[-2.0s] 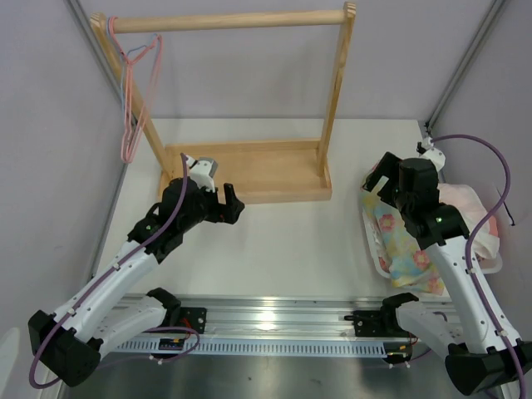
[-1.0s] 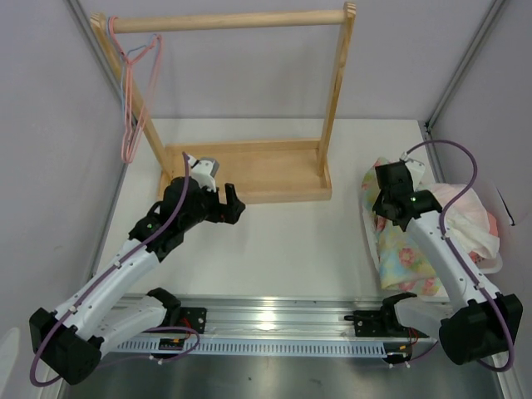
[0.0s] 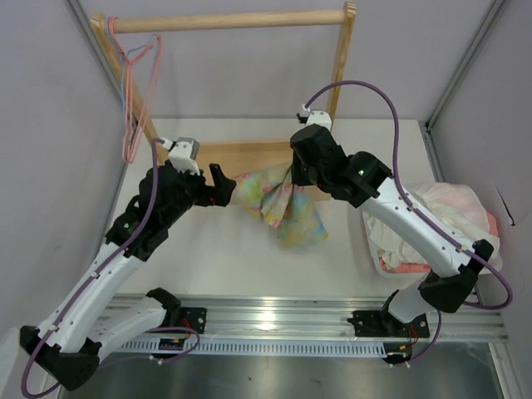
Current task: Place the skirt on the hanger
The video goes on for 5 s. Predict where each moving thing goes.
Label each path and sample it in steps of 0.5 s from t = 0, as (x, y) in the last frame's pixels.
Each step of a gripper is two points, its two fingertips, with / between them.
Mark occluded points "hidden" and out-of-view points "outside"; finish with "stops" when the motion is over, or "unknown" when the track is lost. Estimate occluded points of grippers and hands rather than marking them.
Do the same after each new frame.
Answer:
floral skirt: (283, 203) (288, 229) (287, 228) (286, 228) (285, 228) (283, 227) (278, 226) (268, 228) (262, 233) (261, 242) (263, 250)
robot's left gripper: (205, 178)/(234, 182) (214, 199)/(240, 200) (221, 227)/(244, 225) (230, 239)/(251, 235) (236, 240)/(248, 238) (243, 236)/(243, 236) (225, 202)/(225, 202) (181, 195)/(181, 195) (189, 207)/(189, 207) (173, 224)/(173, 224) (212, 218)/(212, 218)
robot's right gripper: (296, 169)/(296, 169) (302, 180)/(327, 181) (313, 236)/(337, 239) (303, 278)/(326, 280) (297, 278)/(316, 281) (318, 267)/(318, 267) (337, 231)/(337, 231) (363, 205)/(363, 205) (338, 213)/(338, 213) (344, 223)/(344, 223) (327, 220)/(327, 220)

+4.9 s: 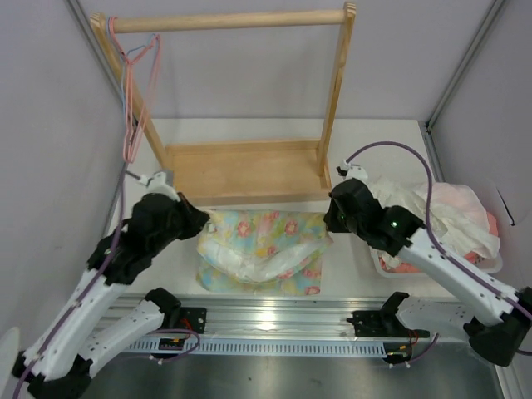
floral skirt: (263, 251) (265, 239) (267, 232) (265, 233) (267, 234) (268, 234) (268, 236) (268, 236) (268, 236) (268, 230) (270, 205)
robot's left gripper: (207, 215)/(207, 215) (218, 202)/(218, 202) (215, 174)/(231, 160) (195, 188)/(207, 181) (194, 248)/(206, 240) (201, 256)/(214, 248) (204, 260)/(217, 252) (200, 263)/(220, 250) (205, 265)/(218, 257) (214, 259)/(214, 259) (207, 192)/(207, 192)
robot's right gripper: (327, 217)/(327, 217) (324, 205)/(324, 205) (312, 177)/(331, 185) (315, 204)/(335, 209) (320, 259)/(340, 263) (316, 269)/(334, 273) (314, 269)/(325, 272) (314, 269)/(324, 271) (315, 269)/(324, 271) (321, 267)/(321, 267) (317, 191)/(317, 191)

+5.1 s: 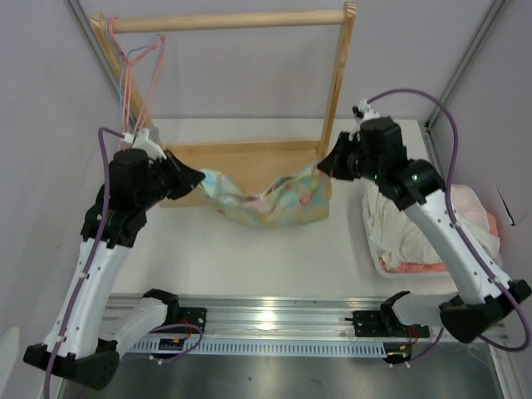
floral skirt: (270, 199) (257, 145) (254, 170) (265, 204) stops
robot's left gripper: (203, 174)/(203, 174) (200, 90)/(200, 90) (209, 202)/(209, 202) (207, 235)/(207, 235) (196, 221)/(214, 214) (165, 98)/(188, 94) (142, 76)/(164, 68) (130, 81)/(151, 72) (126, 84)/(146, 75) (121, 86)/(140, 77) (125, 87)/(144, 79)
robot's right gripper: (321, 165)/(321, 165) (316, 98)/(316, 98) (316, 190)/(316, 190) (330, 236)/(330, 236) (321, 238)/(342, 243) (315, 214)/(336, 220) (311, 207)/(332, 212) stops

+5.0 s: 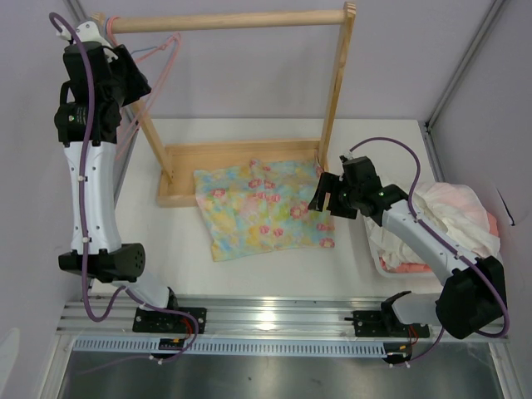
pink wire hanger: (142, 84) (142, 83) (145, 80) (148, 78) (150, 78) (150, 78) (151, 73) (157, 64) (180, 73) (195, 76) (192, 65)
robot's left gripper: (125, 87)/(144, 79) (128, 88)/(147, 80) (125, 89)/(143, 81) (124, 90)/(143, 83) (130, 94)/(148, 88) (139, 91)/(151, 88) (149, 84)/(149, 84) (155, 72)/(155, 72) (184, 92)/(184, 92) (191, 93)/(191, 93) (184, 83)/(184, 83)

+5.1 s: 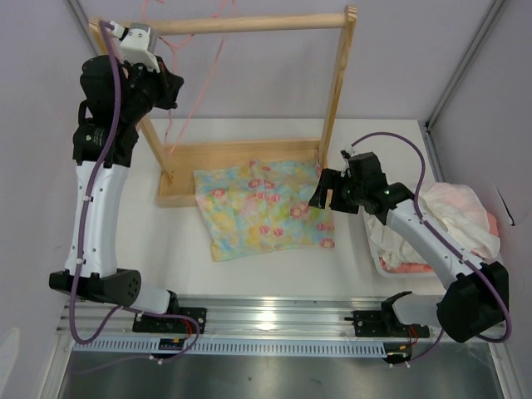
pink wire hanger: (191, 63) (213, 104) (253, 183) (274, 238) (282, 249) (283, 248) (283, 246) (282, 247) (280, 243) (275, 235) (273, 230)
robot's left gripper: (182, 79)/(182, 79) (209, 112)/(209, 112) (243, 174)/(243, 174) (267, 239)/(267, 239) (274, 251)/(274, 251) (271, 247)/(271, 247) (271, 244)/(271, 244) (269, 247)/(269, 247) (266, 246)/(266, 246) (258, 233)/(258, 233) (253, 223)/(253, 223)
robot's right gripper: (310, 203)/(331, 206) (311, 203)/(332, 206) (310, 197)/(330, 197) (316, 212)/(335, 212) (320, 244)/(336, 246) (322, 246)/(331, 247) (324, 240)/(333, 242) (325, 242)/(334, 244) (328, 241)/(330, 241) (339, 231)/(340, 231) (347, 217)/(348, 217)

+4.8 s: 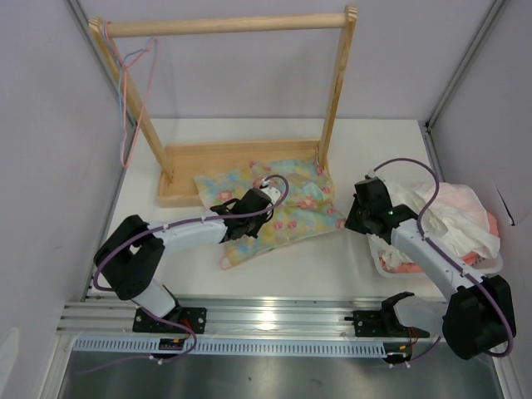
floral skirt: (268, 208) (267, 209) (267, 210) (266, 210) (264, 210) (264, 212) (267, 214) (268, 224) (272, 232) (273, 236) (256, 216)
pink wire hanger: (274, 230) (272, 232) (274, 234) (273, 235) (270, 235) (270, 235) (272, 232) (273, 229) (271, 223) (265, 214) (254, 186)
robot's left gripper: (253, 224)/(253, 224) (257, 233)/(257, 233) (257, 233)/(257, 233) (256, 234)/(256, 234) (251, 235)/(251, 235) (253, 235)/(253, 235) (257, 229)/(257, 229) (256, 226)/(256, 226) (258, 221)/(258, 221) (252, 217)/(252, 217) (246, 192)/(246, 192)
robot's right gripper: (348, 224)/(348, 224) (342, 225)/(346, 226) (316, 229)/(327, 230) (279, 245)/(293, 242) (276, 239)/(287, 238) (284, 239)/(284, 239) (297, 229)/(297, 229) (307, 252)/(307, 252) (299, 267)/(305, 266) (295, 234)/(314, 233) (298, 193)/(318, 194)

